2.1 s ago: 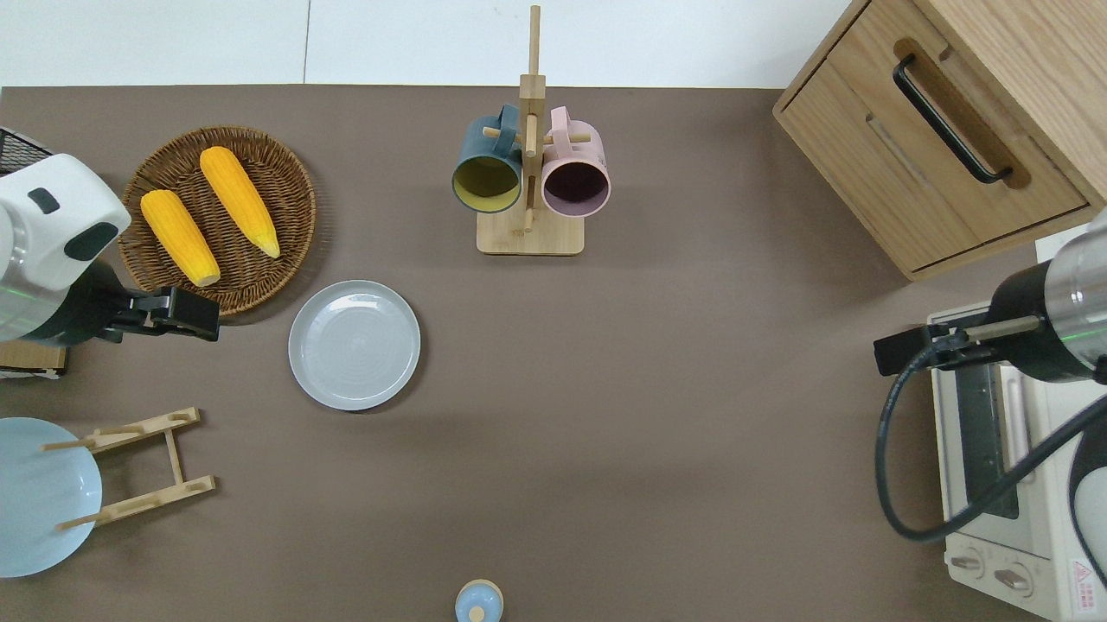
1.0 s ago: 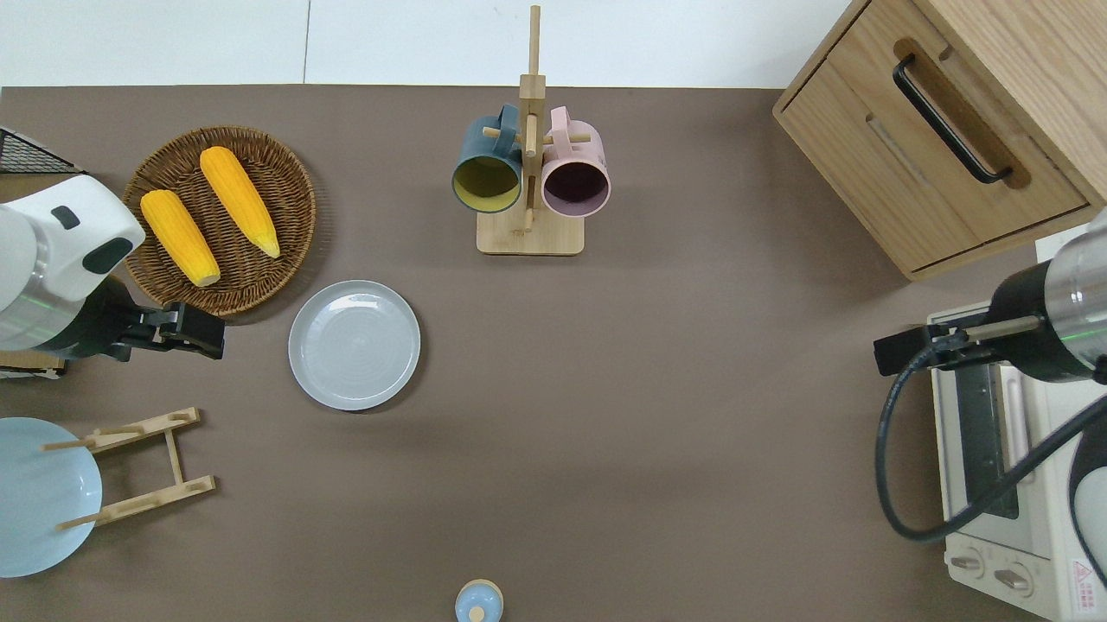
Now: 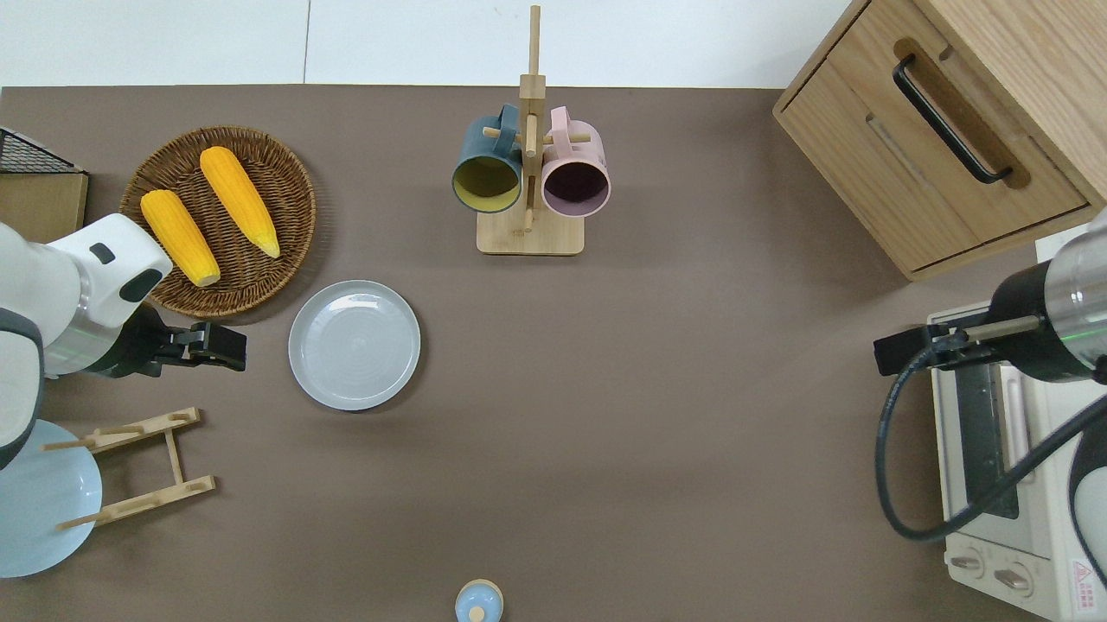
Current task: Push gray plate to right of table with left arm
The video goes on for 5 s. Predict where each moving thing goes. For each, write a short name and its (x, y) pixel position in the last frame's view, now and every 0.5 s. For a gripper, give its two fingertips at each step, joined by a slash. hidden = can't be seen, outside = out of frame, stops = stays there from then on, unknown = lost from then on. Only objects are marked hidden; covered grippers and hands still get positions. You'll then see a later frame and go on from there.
gray plate: (355, 346) (355, 346) (355, 346) (355, 346) (358, 346) (363, 346) (367, 347) (399, 352) (451, 361) (492, 371) (533, 382)
left gripper: (246, 340)/(244, 366) (288, 348)/(288, 370) (315, 351)/(316, 370) (334, 352)/(335, 369) (339, 352)/(340, 368) (331, 351)/(333, 367) (330, 349)/(332, 365) (363, 352)/(366, 367) (421, 360)/(425, 376) (466, 373)/(472, 388) (512, 388)/(519, 402)

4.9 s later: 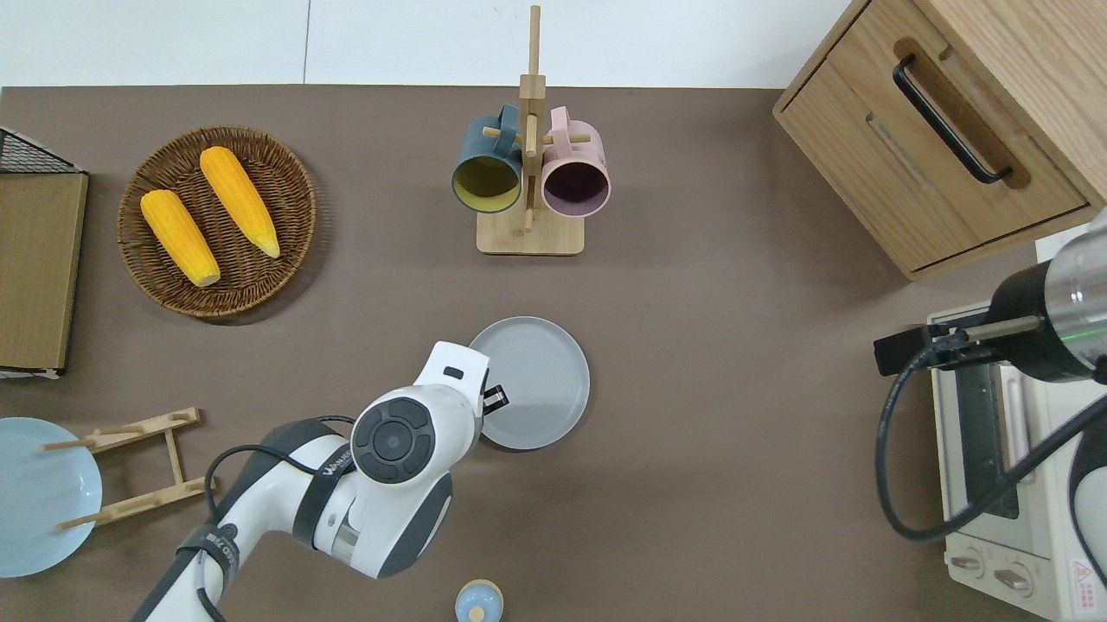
gray plate: (524, 382) (594, 387) (629, 386) (662, 386) (695, 385) stops
left gripper: (502, 387)/(509, 401) (576, 397)/(585, 411) (610, 398)/(621, 410) (642, 400)/(654, 409) (673, 401)/(687, 408) (676, 386)/(690, 393) (670, 361)/(686, 368) (639, 334)/(653, 345) (457, 283)/(464, 309) (348, 286)/(352, 314) (253, 297)/(252, 326)

